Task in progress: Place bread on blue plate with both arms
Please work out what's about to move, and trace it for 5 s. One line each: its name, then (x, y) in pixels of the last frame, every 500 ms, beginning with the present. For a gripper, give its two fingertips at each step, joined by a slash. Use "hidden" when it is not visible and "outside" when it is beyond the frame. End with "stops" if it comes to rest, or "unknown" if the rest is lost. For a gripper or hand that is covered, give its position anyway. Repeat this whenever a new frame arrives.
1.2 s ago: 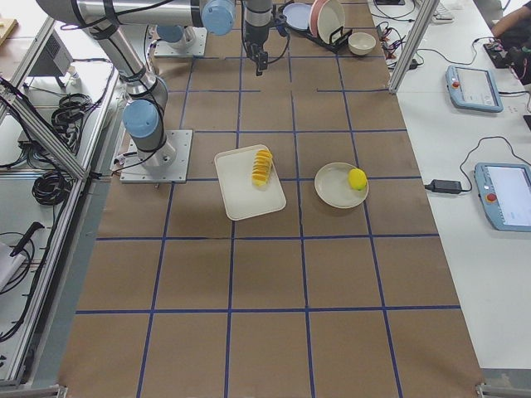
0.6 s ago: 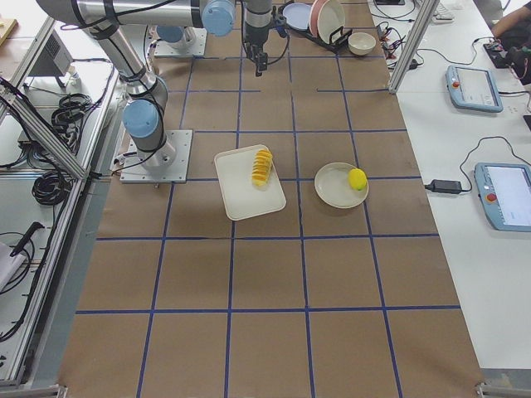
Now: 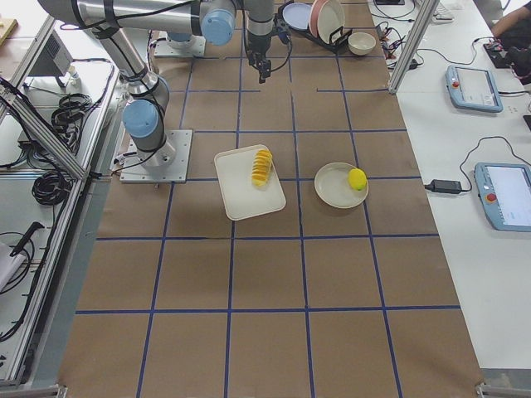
ridged yellow bread: (262, 167) (262, 167) (262, 167) (261, 161) (259, 152) (258, 139) (257, 115) (256, 90) (256, 78) stops
blue plate: (298, 17) (298, 17) (298, 17) (297, 16) (297, 15) (296, 13) (296, 8) (296, 3) (293, 1) (290, 9) (298, 50)
left gripper: (262, 83)/(266, 77) (265, 119)/(264, 114) (268, 155)/(262, 150) (267, 158)/(260, 154) (264, 152)/(258, 148) (262, 141)/(257, 137) (260, 117)/(256, 112) (258, 93)/(255, 88) (257, 80)/(255, 75) stops

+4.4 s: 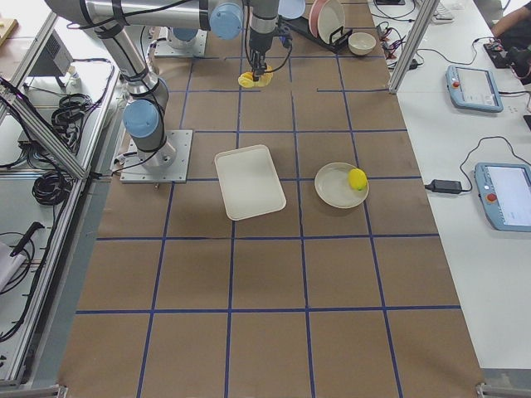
ridged yellow bread: (256, 78) (256, 78) (258, 79) (267, 80) (280, 79) (296, 77) (298, 81) (301, 84) (303, 88) stops
blue plate: (290, 4) (298, 45) (302, 76) (300, 84) (298, 87) stops
left gripper: (257, 80)/(255, 75) (257, 81)/(255, 76) (260, 82)/(258, 77) (269, 83)/(267, 78) (283, 81)/(281, 76) (300, 79)/(297, 74) (303, 81)/(299, 76) (305, 84)/(301, 79) (308, 86)/(303, 81) (285, 84)/(284, 79) (261, 82)/(265, 76)

